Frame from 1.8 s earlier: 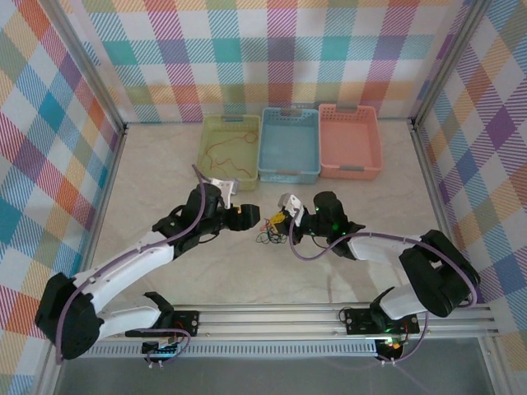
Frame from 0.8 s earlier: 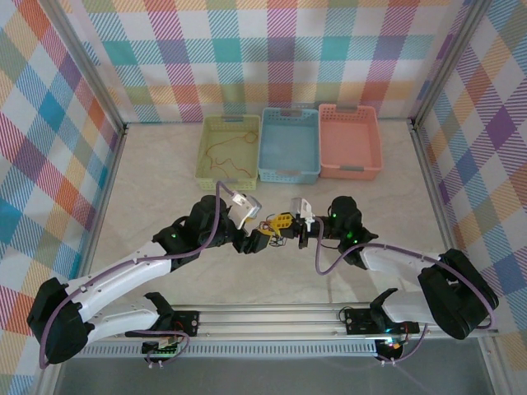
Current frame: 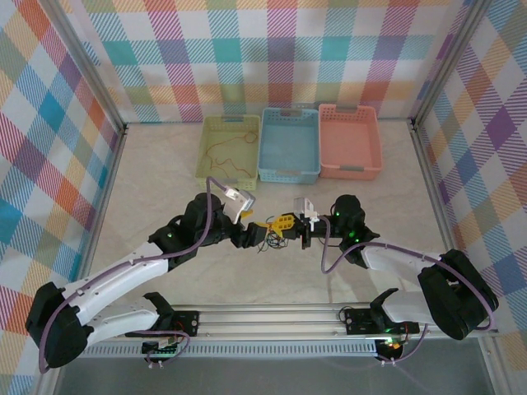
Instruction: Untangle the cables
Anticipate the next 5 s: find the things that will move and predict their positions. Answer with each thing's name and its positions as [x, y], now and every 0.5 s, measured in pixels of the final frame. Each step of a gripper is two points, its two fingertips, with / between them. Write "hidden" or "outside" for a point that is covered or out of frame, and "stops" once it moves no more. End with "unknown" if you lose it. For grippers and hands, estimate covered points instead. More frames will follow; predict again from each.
green cable: [275, 239] [273, 243] [273, 244] [273, 244] [274, 243] [274, 243] [274, 242] [274, 240] [276, 239] [277, 237] [277, 228]
robot's left gripper: [252, 211]/[267, 226] [255, 214]/[268, 227] [255, 215]/[267, 230] [251, 219]/[264, 237] [261, 224]/[266, 238] [266, 226]/[269, 235] [269, 231]/[269, 231] [267, 228]/[267, 228] [268, 224]/[268, 224] [268, 219]/[268, 219] [272, 216]/[273, 216]
robot's right gripper: [273, 226]/[273, 226] [272, 229]/[272, 228] [273, 229]/[273, 228] [273, 228]/[273, 228] [273, 229]/[273, 228] [273, 229]/[273, 228] [273, 229]/[273, 228] [274, 224]/[274, 224] [279, 221]/[279, 221] [275, 232]/[282, 208] [276, 218]/[285, 198]

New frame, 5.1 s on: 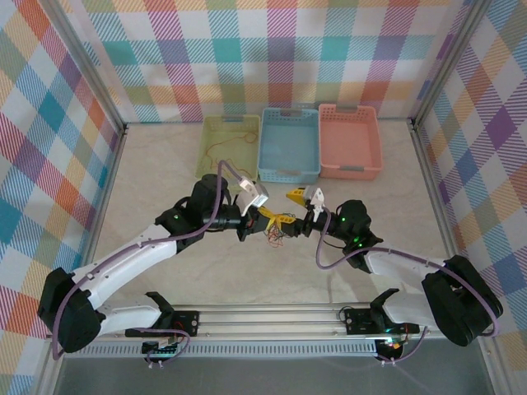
orange cable: [274, 232] [280, 234] [278, 207] [276, 216] [272, 212] [250, 212] [243, 209] [246, 205] [249, 201] stops
black cable: [277, 229] [276, 230] [278, 198] [274, 248] [273, 246] [273, 254] stops
green cable: [277, 228] [276, 227] [278, 200] [272, 252] [269, 249] [270, 254] stops
robot's left gripper: [274, 218]/[274, 219] [285, 222]/[285, 222] [283, 206]/[283, 206] [268, 194]/[268, 194] [259, 184]/[259, 185] [213, 176]/[213, 176] [226, 162]/[226, 162] [226, 153]/[227, 153] [229, 154]/[229, 154] [232, 153]/[233, 154] [232, 157]/[232, 157]
robot's right gripper: [276, 215]/[286, 196] [278, 208]/[290, 194] [276, 205]/[290, 192] [278, 206]/[292, 195] [281, 204]/[296, 194] [291, 202]/[308, 194] [281, 207]/[295, 196] [264, 238]/[268, 218] [254, 245]/[256, 226] [252, 245]/[253, 229] [252, 238]/[252, 236]

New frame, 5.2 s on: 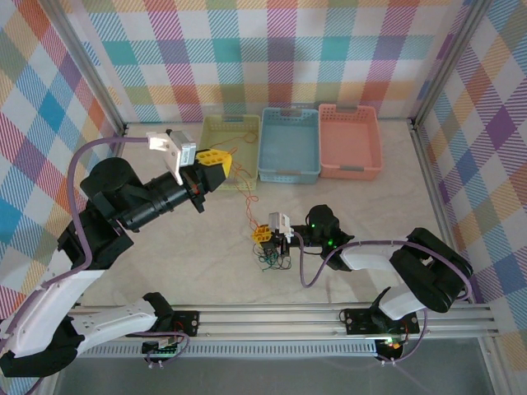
orange cable: [248, 197] [239, 190] [207, 180] [183, 172] [166, 173] [245, 122] [243, 129] [240, 136] [237, 143] [233, 141] [229, 139]
robot's left gripper: [231, 156]/[231, 157] [211, 151]/[212, 151] [152, 130]/[152, 130] [117, 113]/[117, 113] [166, 94]/[166, 94] [210, 59]/[210, 59] [221, 48]/[221, 48] [225, 78]/[225, 78] [208, 100]/[208, 100] [192, 60]/[192, 60] [204, 72]/[205, 72]
robot's right gripper: [252, 238]/[252, 236] [253, 233]/[253, 232] [257, 230]/[257, 229] [259, 223]/[259, 223] [258, 226]/[267, 210] [265, 219]/[276, 204] stops

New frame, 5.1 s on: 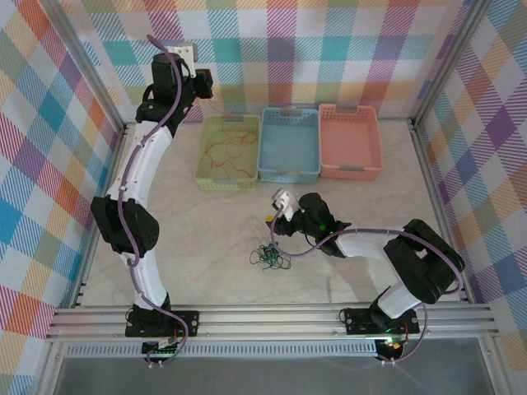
orange cable: [228, 138] [227, 142] [226, 146] stops
black cable: [271, 258] [271, 258] [271, 258] [271, 258] [271, 258] [271, 258] [271, 258] [272, 255] [275, 242] [276, 234] [279, 235]
green cable: [270, 258] [270, 258] [270, 258] [270, 258] [270, 258] [270, 258] [270, 258] [271, 256] [275, 246] [278, 241] [279, 242]
robot's left gripper: [206, 73]/[206, 73] [213, 107]/[220, 106] [218, 141]/[231, 139] [215, 181]/[228, 179] [213, 192]/[226, 189] [221, 197]/[233, 195] [219, 196]/[232, 194] [218, 197]/[230, 195] [229, 201]/[240, 200] [255, 208]/[265, 208] [266, 211]/[274, 212]
robot's right gripper: [268, 217]/[278, 204] [268, 217]/[279, 204] [268, 218]/[279, 205] [263, 225]/[272, 210] [259, 229]/[265, 217] [260, 228]/[262, 223] [256, 262]/[254, 248] [262, 259]/[261, 247] [265, 237]/[266, 236] [266, 230]/[267, 228] [269, 227]/[269, 225]

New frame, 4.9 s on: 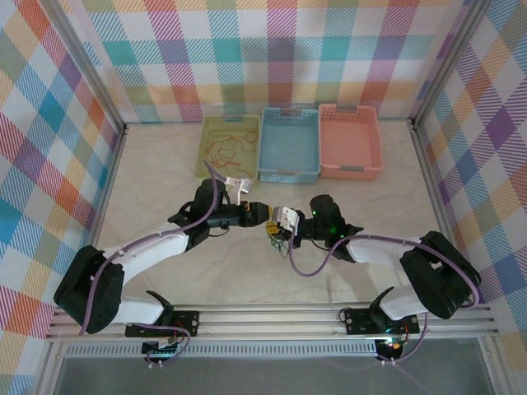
black cable: [278, 235] [280, 235] [274, 235] [259, 237] [260, 239] [267, 227] [274, 202] [246, 179] [251, 200] [250, 213] [247, 219]
green cable: [279, 242] [281, 241] [275, 237] [260, 237] [262, 240] [270, 238] [282, 228] [270, 223] stops
robot's left gripper: [264, 211]/[273, 212] [271, 215]/[277, 215] [270, 209]/[270, 209] [265, 204]/[265, 204] [277, 216]/[277, 216] [279, 191]/[279, 191] [259, 156]/[259, 156] [211, 121]/[211, 122] [230, 154]/[230, 154] [194, 214]/[209, 216] [224, 220]/[247, 228]
robot's right gripper: [267, 228]/[268, 226] [269, 226]/[269, 225] [267, 233]/[271, 216] [269, 229]/[276, 207] [266, 227]/[271, 211] [267, 220]/[269, 215] [267, 216]/[269, 212] [266, 217]/[268, 213] [269, 216]/[269, 215] stops

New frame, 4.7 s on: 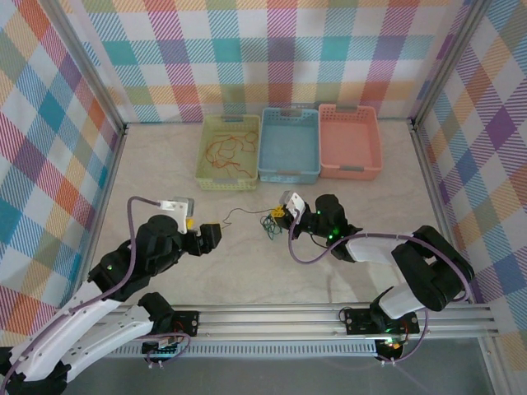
black cable: [249, 218] [245, 221] [241, 221] [236, 222] [237, 223] [236, 225] [237, 228] [242, 230] [253, 233] [258, 238] [259, 242]
green cable: [271, 225] [270, 227] [268, 228] [267, 229] [268, 230] [268, 230] [268, 229] [272, 230] [279, 233] stops
robot's left gripper: [195, 221]/[219, 225] [242, 204]/[265, 218] [251, 197]/[268, 212] [258, 199]/[271, 211] [260, 213]/[270, 221] [264, 214]/[269, 219] [266, 216]/[268, 217] [271, 213]/[271, 213] [271, 211]/[272, 211] [274, 214]/[274, 214] [275, 215]/[275, 215]

